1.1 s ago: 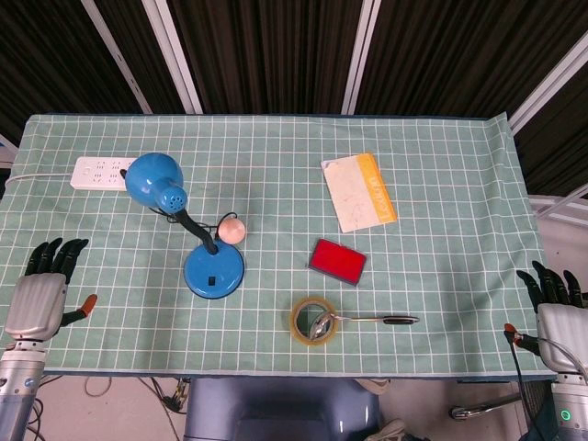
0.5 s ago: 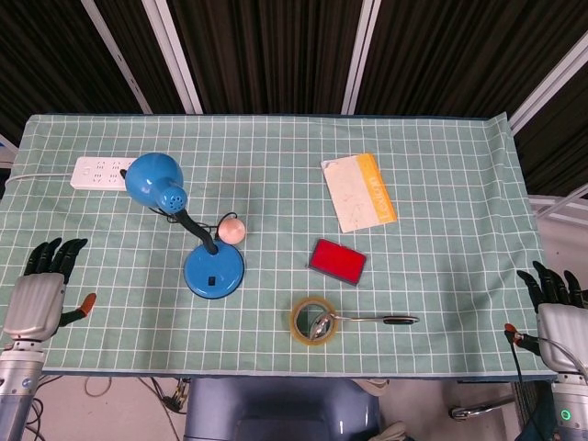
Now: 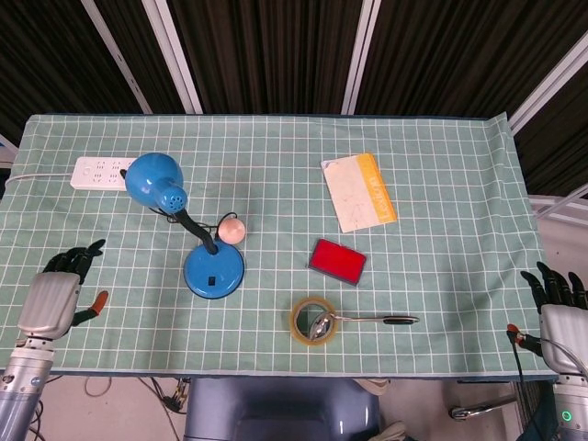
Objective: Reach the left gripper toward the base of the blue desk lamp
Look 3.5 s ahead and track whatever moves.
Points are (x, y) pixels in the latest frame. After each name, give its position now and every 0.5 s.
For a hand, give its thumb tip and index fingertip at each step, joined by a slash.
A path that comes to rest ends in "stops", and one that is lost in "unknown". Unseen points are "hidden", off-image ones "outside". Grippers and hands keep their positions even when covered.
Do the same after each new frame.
left robot hand: (105, 293)/(103, 241) (149, 282)/(167, 251) (182, 299)/(200, 275) (191, 304)/(212, 279) (190, 303)/(212, 279) (191, 306)/(211, 281) (181, 302)/(195, 279) (148, 289)/(157, 250)

